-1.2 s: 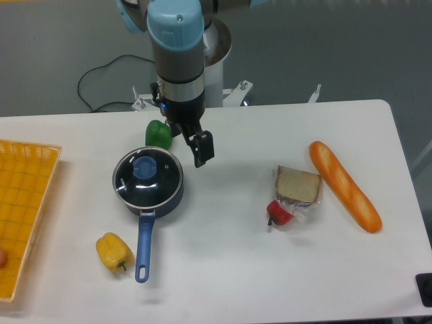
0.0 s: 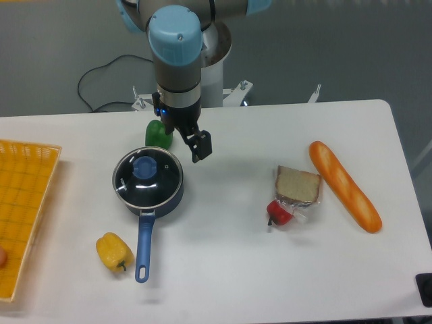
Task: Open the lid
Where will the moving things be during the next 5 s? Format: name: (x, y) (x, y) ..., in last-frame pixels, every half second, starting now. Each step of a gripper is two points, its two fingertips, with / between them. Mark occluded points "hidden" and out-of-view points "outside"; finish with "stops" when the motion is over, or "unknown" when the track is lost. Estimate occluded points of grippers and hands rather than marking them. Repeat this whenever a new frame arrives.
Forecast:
gripper: (197, 159)/(171, 133) (189, 162)/(156, 143) (175, 173)/(143, 153) (165, 182)/(147, 152) (161, 181)/(149, 149) (153, 184)/(140, 154) stops

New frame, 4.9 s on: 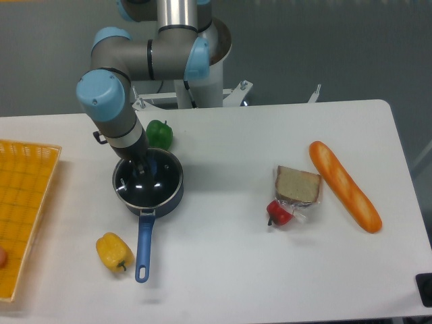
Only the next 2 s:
gripper: (152, 184)/(142, 155) (151, 182)/(141, 154) (150, 181)/(141, 157) (149, 179)/(143, 161) (150, 182)/(143, 164)

